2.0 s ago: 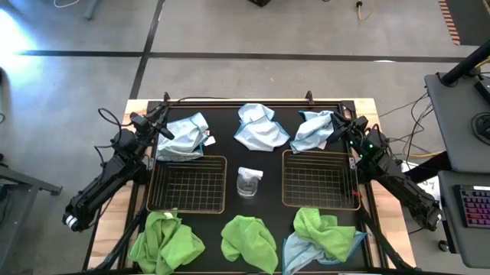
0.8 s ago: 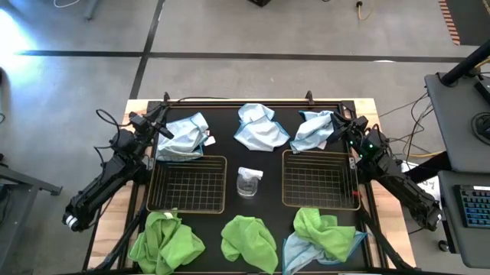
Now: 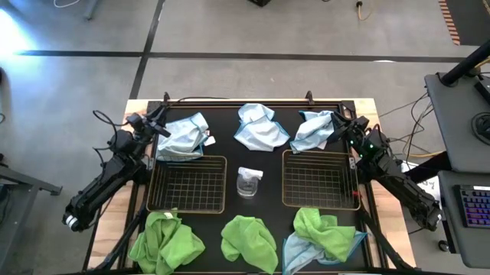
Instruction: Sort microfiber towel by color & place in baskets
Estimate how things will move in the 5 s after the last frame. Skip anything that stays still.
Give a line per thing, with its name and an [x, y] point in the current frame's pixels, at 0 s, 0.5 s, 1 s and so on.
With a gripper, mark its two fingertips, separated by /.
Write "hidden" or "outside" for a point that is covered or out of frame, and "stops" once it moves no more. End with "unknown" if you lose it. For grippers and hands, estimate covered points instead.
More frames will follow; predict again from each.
robot's left gripper: [164, 106]/[167, 108] [163, 104]/[166, 106] [158, 101]/[161, 105] [171, 93]/[175, 96] [174, 110]/[179, 112] [177, 119]/[182, 122] [183, 127]/[187, 129] [187, 132]/[191, 134] [190, 135]/[194, 137] [193, 128]/[197, 130] [195, 133]/[198, 135]

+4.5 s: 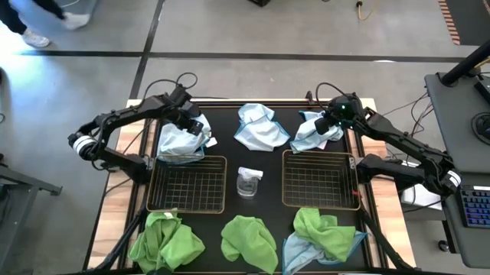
light blue towel with white tag: [184, 140] [186, 139] [188, 139] [193, 137] [188, 121] [191, 119] [204, 147] [194, 161] [194, 164] [182, 178] [182, 183]
robot's left gripper: [193, 128]/[197, 130] [195, 133]/[198, 135] [200, 131]/[200, 131] [195, 121]/[195, 121] [184, 97]/[184, 97] [187, 98]/[187, 98] [191, 130]/[191, 130] [183, 142]/[183, 142] [185, 147]/[185, 147] [172, 161]/[172, 161] [176, 175]/[176, 175]

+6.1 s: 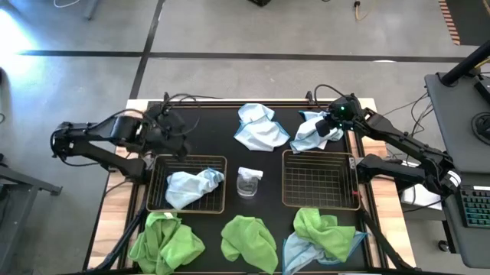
robot's left gripper: [183, 122]/[188, 128] [200, 100]/[204, 106] [218, 104]/[221, 110] [234, 111]/[236, 116] [244, 121]/[245, 126] [246, 125]/[247, 130] [251, 123]/[252, 128] [247, 131]/[248, 135] [251, 127]/[251, 132] [249, 118]/[250, 123] [248, 115]/[249, 120]

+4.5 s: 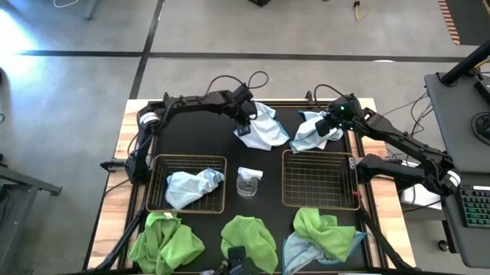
light blue towel: [261, 128] [261, 128] [261, 128] [261, 128] [260, 128] [259, 127] [254, 127] [243, 129] [233, 131] [219, 132] [192, 141]
robot's left gripper: [249, 118]/[250, 123] [248, 115]/[249, 120] [248, 120]/[250, 124] [248, 123]/[249, 127] [248, 125]/[248, 125] [245, 125]/[245, 125] [250, 110]/[250, 110] [245, 112]/[245, 112] [230, 118]/[230, 118] [208, 119]/[208, 119] [178, 129]/[178, 130]

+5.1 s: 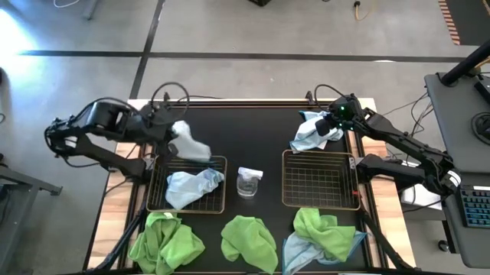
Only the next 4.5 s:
light blue towel: [186, 144] [184, 155] [177, 156] [171, 169] [182, 189] stops
robot's left gripper: [177, 136]/[177, 136] [174, 154]/[174, 155] [159, 151]/[159, 151] [164, 162]/[164, 162] [171, 181]/[171, 181] [175, 179]/[175, 182] [180, 169]/[181, 176] [189, 131]/[193, 137] [176, 110]/[181, 116] [170, 98]/[175, 104]

